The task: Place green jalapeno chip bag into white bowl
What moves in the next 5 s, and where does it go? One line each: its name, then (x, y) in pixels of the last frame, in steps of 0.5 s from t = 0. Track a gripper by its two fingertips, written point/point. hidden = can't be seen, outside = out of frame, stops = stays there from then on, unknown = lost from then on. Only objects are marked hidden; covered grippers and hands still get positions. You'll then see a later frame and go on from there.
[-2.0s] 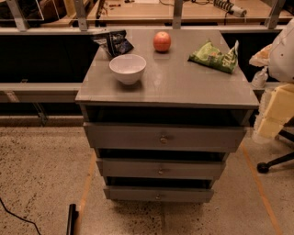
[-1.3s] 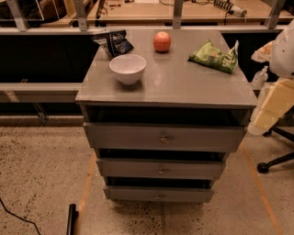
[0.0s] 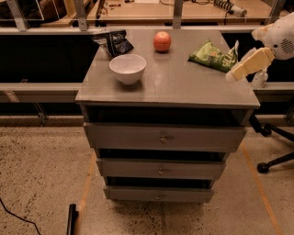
green jalapeno chip bag: (215, 58) (215, 58) (215, 58) (215, 58) (214, 58) (214, 57) (206, 56) (205, 56) (204, 56) (204, 55) (205, 54)
robot gripper with yellow fingers: (229, 78)/(234, 68) (218, 74)/(223, 66) (209, 70)/(215, 63) (208, 66)/(213, 59) (208, 65)/(212, 58) (207, 67)/(212, 59) (206, 67)/(210, 60) (207, 67)/(210, 61) (207, 66)/(209, 61) (208, 64)/(210, 60) (209, 62)/(211, 58)

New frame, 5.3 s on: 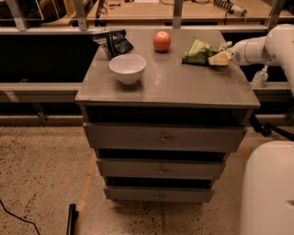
green jalapeno chip bag: (205, 53) (204, 42) (198, 38) (188, 38) (173, 36) (157, 34) (147, 35) (139, 38) (131, 41) (128, 43) (124, 45)
robot gripper with yellow fingers: (210, 61)/(211, 57) (209, 48)/(210, 44) (204, 43)/(205, 39) (195, 42)/(196, 38) (180, 39)/(182, 36) (166, 37)/(167, 33) (156, 37)/(157, 34) (148, 40)/(150, 36) (140, 42)/(142, 39) (136, 44)/(138, 41) (132, 46)/(134, 43)

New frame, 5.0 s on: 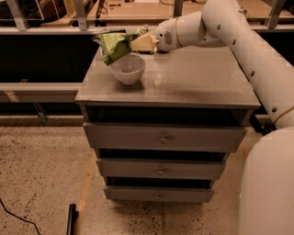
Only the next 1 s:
green jalapeno chip bag: (124, 45) (127, 51) (130, 56)

